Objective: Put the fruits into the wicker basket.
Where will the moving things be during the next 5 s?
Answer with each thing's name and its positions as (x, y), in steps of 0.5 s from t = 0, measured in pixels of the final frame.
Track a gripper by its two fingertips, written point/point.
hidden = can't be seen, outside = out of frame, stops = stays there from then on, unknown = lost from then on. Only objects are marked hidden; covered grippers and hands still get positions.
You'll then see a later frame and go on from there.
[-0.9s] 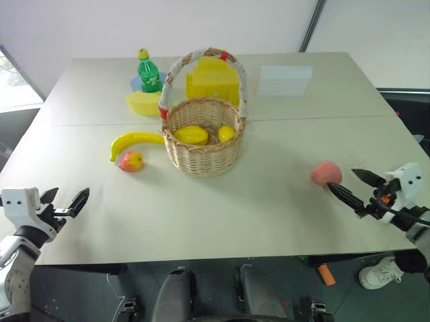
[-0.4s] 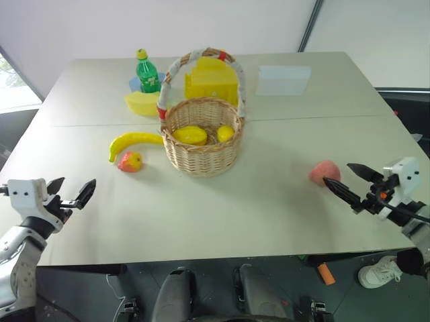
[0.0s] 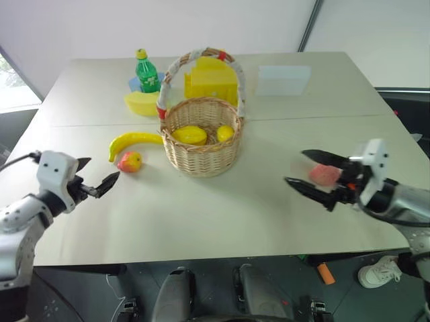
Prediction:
red and yellow pear: (131, 162) (131, 160) (132, 160) (173, 142) (214, 124) (212, 129) (205, 126) (200, 123) stops
yellow banana: (135, 141) (135, 141) (135, 141) (135, 141) (135, 141) (135, 140) (135, 140) (134, 139) (118, 117) (160, 126) (212, 98)
left gripper: (91, 158)/(120, 172) (123, 147)/(144, 165) (132, 149)/(148, 165) (174, 131)/(191, 147) (216, 113)/(233, 129) (188, 117)/(210, 135) (156, 125)/(175, 140) (128, 130)/(144, 142) (109, 112)/(122, 120) (149, 119)/(162, 130) (200, 92)/(212, 102)
right gripper: (284, 178)/(301, 152) (224, 191)/(236, 154) (221, 190)/(233, 152) (222, 181)/(235, 143) (223, 172)/(236, 134) (221, 173)/(235, 135) (219, 172)/(232, 135) (216, 171)/(231, 134) (217, 170)/(233, 133) (219, 166)/(232, 128) (222, 165)/(236, 127)

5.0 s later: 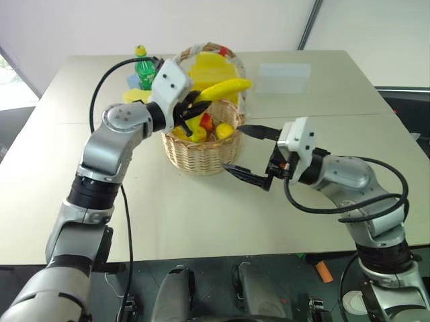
red and yellow pear: (200, 123) (200, 123) (200, 123) (200, 123) (200, 123) (200, 123) (200, 123) (200, 123) (299, 105) (331, 106) (327, 107)
yellow banana: (212, 98) (208, 129) (204, 130) (201, 130) (202, 130) (200, 129) (195, 132) (197, 133) (285, 110) (318, 109) (315, 109)
pink peach: hidden (326, 174) (326, 172) (308, 159) (244, 128) (208, 132) (221, 130) (224, 131) (313, 114) (347, 117) (343, 117)
wicker basket: (203, 123) (203, 123) (203, 123) (203, 123) (203, 123) (203, 123) (203, 123) (203, 123) (302, 103) (336, 104) (333, 104)
yellow starfruit: (190, 135) (190, 135) (190, 135) (190, 135) (190, 135) (187, 134) (185, 131) (188, 131) (280, 109) (313, 108) (310, 108)
left gripper: (200, 92)/(212, 102) (218, 102)/(232, 126) (240, 146)/(251, 169) (220, 151)/(231, 171) (186, 148)/(199, 166) (174, 146)/(189, 163) (161, 128)/(179, 142) (166, 130)/(184, 143) (179, 128)/(197, 140) (192, 129)/(208, 142) (158, 138)/(175, 149)
right gripper: (222, 165)/(236, 127) (279, 154)/(302, 127) (303, 171)/(325, 154) (293, 164)/(312, 147) (232, 135)/(250, 116) (191, 124)/(210, 96) (229, 113)/(254, 98) (236, 104)/(248, 99) (339, 99)/(348, 92) (374, 102)/(392, 101) (305, 151)/(329, 137)

